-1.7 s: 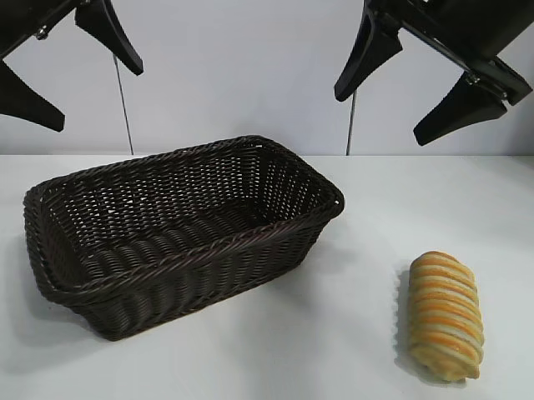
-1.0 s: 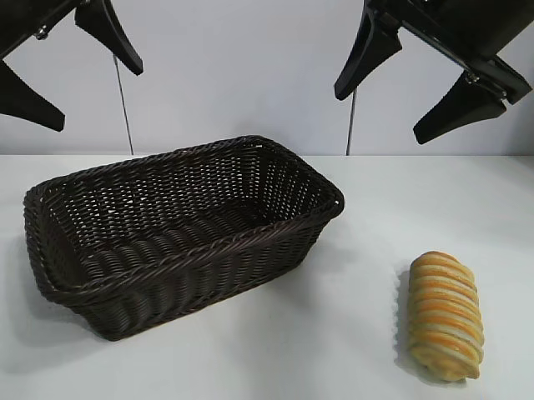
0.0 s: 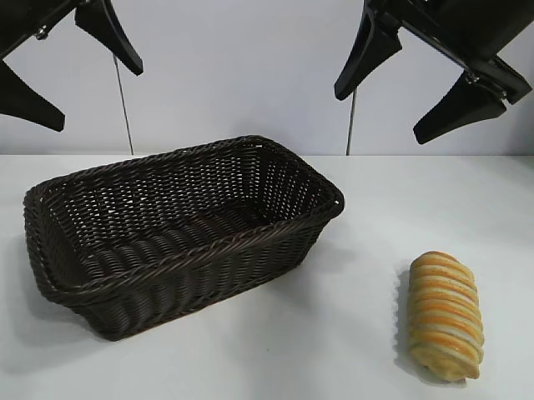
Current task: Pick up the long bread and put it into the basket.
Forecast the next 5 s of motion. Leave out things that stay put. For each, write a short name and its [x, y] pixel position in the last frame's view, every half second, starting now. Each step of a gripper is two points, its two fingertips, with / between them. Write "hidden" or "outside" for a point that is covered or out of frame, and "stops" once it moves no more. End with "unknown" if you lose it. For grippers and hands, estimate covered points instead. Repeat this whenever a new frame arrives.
dark wicker basket: [182, 233] [182, 233] [182, 233] [182, 233] [182, 233] [182, 233] [182, 233] [182, 238] [201, 198] [226, 181] [243, 202]
left gripper: [62, 127]/[140, 72] [62, 126]/[140, 71] [62, 125]/[140, 70] [52, 136]/[127, 85] [0, 200]/[65, 167] [2, 240]/[78, 204] [4, 280]/[91, 241] [30, 282]/[82, 262] [72, 224]/[92, 218] [101, 197]/[119, 191] [121, 213]/[139, 206]

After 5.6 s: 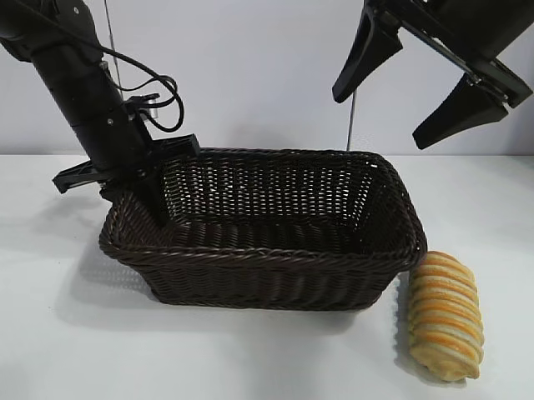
left gripper: [145, 231]/[164, 224] [114, 224]/[186, 218] [90, 155]/[169, 144] [31, 78]/[113, 74] outside outside outside outside outside outside outside
right gripper: [336, 100]/[416, 146] [335, 98]/[416, 143] [335, 98]/[416, 144] [335, 98]/[416, 144] [336, 100]/[416, 146] [339, 104]/[420, 147] [340, 106]/[421, 147] [340, 106]/[421, 146] [347, 82]/[429, 122] [358, 47]/[442, 88] outside

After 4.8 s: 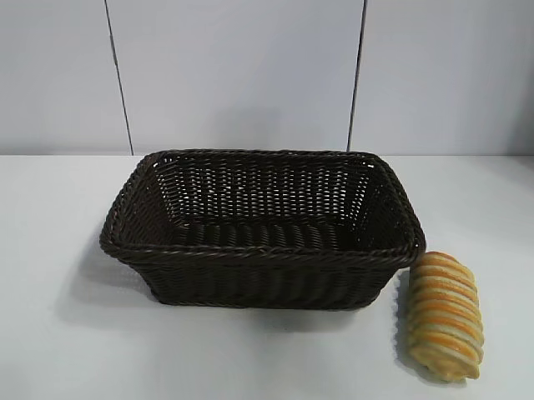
long striped bread: [445, 316] [445, 316] [445, 316] [445, 316] [445, 316] [445, 316] [445, 316] [445, 316] [444, 318] [455, 312] [470, 292]
right gripper: outside outside outside outside outside [477, 316]/[532, 321] [448, 329]/[527, 334] [421, 337]/[506, 342] [428, 335]/[480, 334] [454, 332]/[479, 324] [470, 308]/[492, 300]

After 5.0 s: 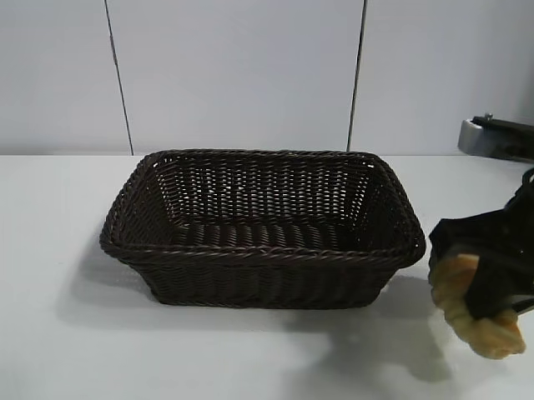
long striped bread: [475, 298] [420, 234] [365, 170] [313, 156] [265, 206] [250, 231] stops
right gripper: [474, 313]/[496, 305] [423, 250]/[443, 240] [372, 188]/[390, 174] [328, 176]/[344, 161] [293, 229]/[306, 214] [277, 239]/[301, 220] [262, 155]/[312, 127] [309, 50]/[386, 48] outside outside outside

